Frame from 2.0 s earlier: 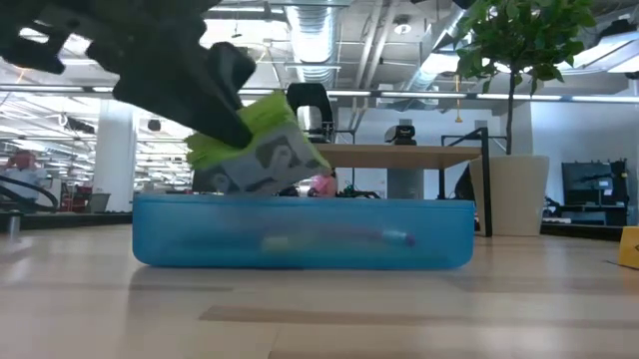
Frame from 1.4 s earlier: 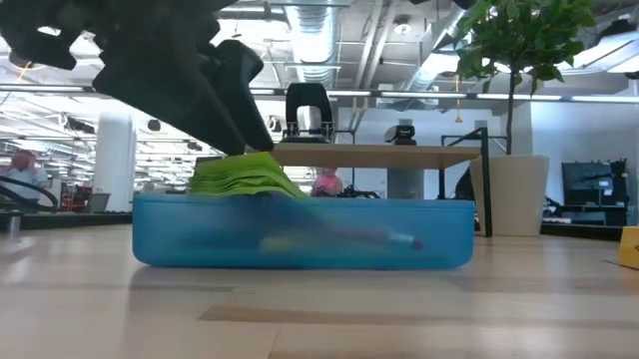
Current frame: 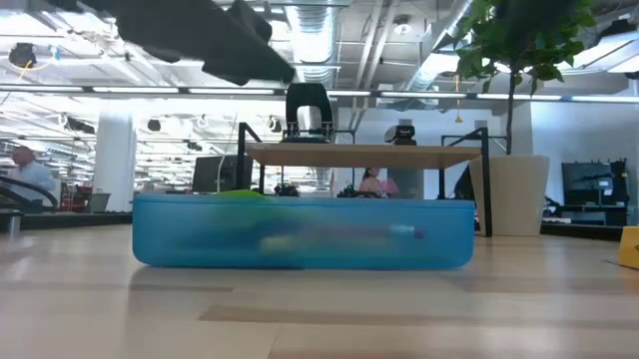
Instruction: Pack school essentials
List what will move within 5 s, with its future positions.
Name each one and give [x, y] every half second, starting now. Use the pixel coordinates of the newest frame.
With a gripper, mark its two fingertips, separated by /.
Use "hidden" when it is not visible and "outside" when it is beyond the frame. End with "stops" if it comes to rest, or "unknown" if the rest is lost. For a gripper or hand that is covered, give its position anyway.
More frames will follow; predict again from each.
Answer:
green and yellow crayon box: [635, 248] [635, 248] [635, 248] [618, 258] [601, 268] [586, 275] [584, 275] [584, 275] [581, 269] [601, 289] [547, 298]
robot's left gripper: [289, 77]/[270, 68] [286, 4]/outside outside outside outside outside [244, 68]/[195, 30] [454, 212]/[442, 213] [441, 243]/[440, 256] [441, 241]/[441, 254] [420, 255]/[419, 271]
robot's right gripper: [530, 42]/[512, 69] [619, 110]/[597, 128] outside outside outside outside outside [600, 251]/[589, 255] outside outside outside

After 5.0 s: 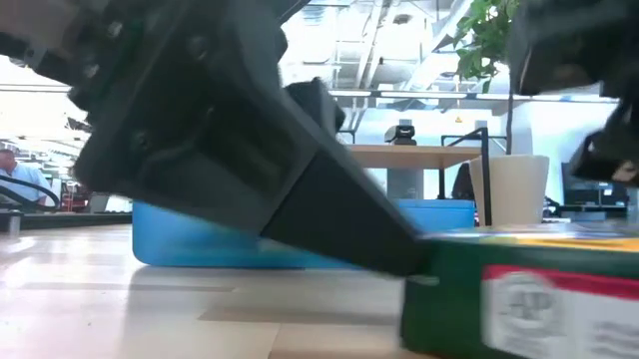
green and yellow crayon box: [547, 298] [538, 297] [529, 295] [520, 293] [511, 291] [497, 292] [494, 292] [494, 292] [494, 292] [494, 292] [501, 292]
robot's left gripper: [420, 255]/[419, 271] [324, 169]/[301, 168] [362, 239]/[353, 253] [366, 238]/[361, 251] [370, 228]/[370, 242] [345, 137]/[337, 134] [279, 22]/outside outside outside [267, 77]/[227, 44] [302, 267]/[271, 283]
robot's right gripper: outside outside outside outside outside outside [602, 106]/[557, 144] [584, 20]/[448, 155] [605, 91]/[444, 201] outside/[590, 266] outside

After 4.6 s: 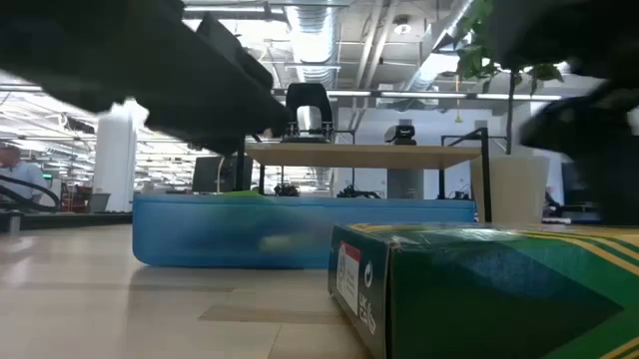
green and yellow crayon box: [494, 292] [503, 292] [508, 292] [501, 284] [472, 245] [430, 177] [390, 150] [352, 154] [365, 174] [450, 215] [535, 257]
robot's left gripper: [278, 123]/[236, 97] [316, 287]/[288, 309] [349, 297]/[338, 321] [351, 297]/[342, 320] [349, 299]/[339, 322] [347, 300]/[337, 324] [346, 301]/[337, 324] [335, 313]/[322, 339] [312, 326]/[292, 354] [304, 324]/[280, 352] [298, 292]/[270, 313]
robot's right gripper: outside outside outside/[588, 309] [613, 335]/[516, 289] outside/[504, 221] [530, 142]/[435, 168] [452, 96]/[382, 138] [392, 101]/[353, 138] [346, 117]/[332, 143] [366, 143]/[343, 159] [474, 55]/[434, 107]

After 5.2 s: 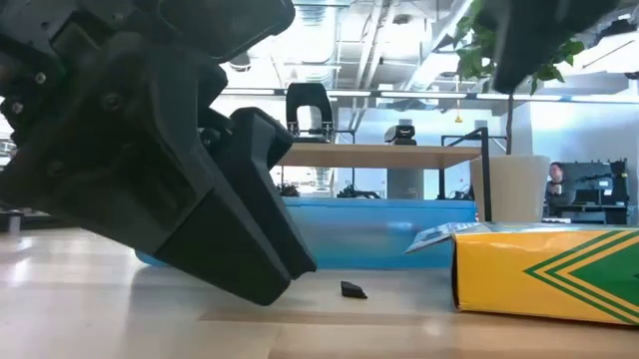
green sticky note pad: hidden hidden hidden hidden [256, 218] [262, 209] [268, 199] [248, 221] [248, 221] [248, 221] hidden
translucent blue pencil case: [305, 231] [305, 231] [306, 231] [308, 231] [308, 228] [305, 221] [303, 213] [302, 229] stops
green and yellow crayon box: [569, 273] [569, 273] [559, 273] [547, 272] [539, 272] [539, 272] [539, 272] [539, 272] [539, 272] [539, 272] [533, 272]
robot's left gripper: [303, 285]/[276, 305] [328, 256]/[306, 268] [363, 243]/[354, 250] [378, 243]/[373, 248] [379, 246]/[373, 250] [342, 281]/[331, 291] [343, 283]/[331, 293] [361, 231]/[348, 237] [493, 153]/[500, 148] [534, 149]/[578, 194] [504, 193]/[535, 282]
robot's right gripper: [560, 59]/[495, 111] outside/[584, 143] outside outside outside outside outside/[627, 267] outside/[605, 242] [550, 238]/[525, 227] [548, 249]/[517, 238] [545, 262]/[511, 256]

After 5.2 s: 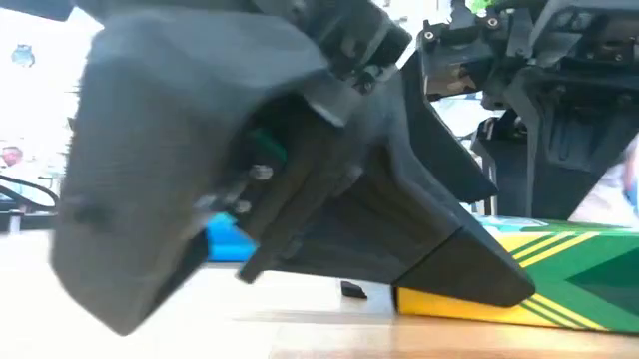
green and yellow crayon box: [529, 272] [521, 271] [517, 264] [519, 251] [515, 210] [501, 160] [464, 107] [370, 153] [346, 189] [344, 195] [344, 195]
robot's left gripper: [490, 199]/[514, 290] [479, 191]/[499, 280] [477, 187]/[495, 272] [483, 196]/[496, 259] [498, 149]/[516, 205] [477, 131]/[488, 178] [428, 95]/[431, 128] [352, 100]/[345, 130] [320, 138]/[313, 167] [234, 69]/[227, 72] [197, 141]/[196, 139]
robot's right gripper: [543, 259]/[509, 257] [546, 252]/[508, 257] [556, 250]/[514, 259] [559, 250]/[516, 259] [543, 210]/[501, 232] [510, 160]/[473, 195] [446, 121]/[426, 161] [354, 106]/[354, 139] [333, 114]/[335, 143] [369, 100]/[364, 127] [388, 163]/[394, 180]

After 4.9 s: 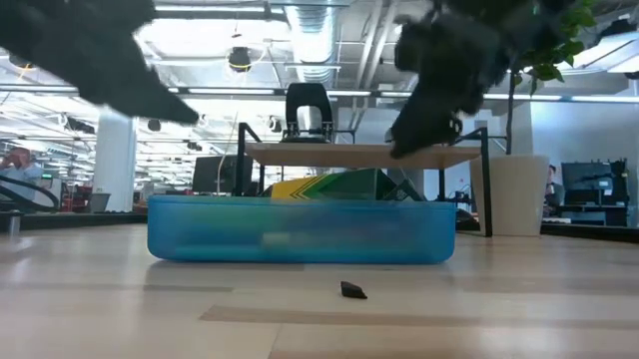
green sticky note pad: [243, 222] [243, 222] [243, 222] [237, 222] [232, 222] [228, 222] [222, 223] [207, 224] [208, 224] [216, 223] [216, 223]
translucent blue pencil case: [302, 229] [302, 229] [302, 229] [298, 230] [295, 230] [293, 230] [291, 223] [284, 217] [287, 201] [291, 180] [290, 179]
robot's left gripper: [199, 120]/[196, 117] [191, 187]/[192, 189] [183, 213]/[185, 216] [198, 233]/[199, 235] [225, 235]/[225, 236] [228, 224]/[228, 224] [228, 220]/[229, 220] [230, 214]/[230, 215] [236, 192]/[236, 192] [239, 133]/[239, 133] [215, 111]/[214, 111]
robot's right gripper: [389, 143]/[391, 163] [389, 210]/[401, 217] [398, 224]/[409, 225] [405, 253]/[407, 252] [390, 237]/[393, 237] [388, 236]/[390, 236] [382, 210]/[383, 210] [379, 194]/[380, 194] [373, 172]/[374, 172] [363, 144]/[363, 145] [377, 112]/[376, 113]

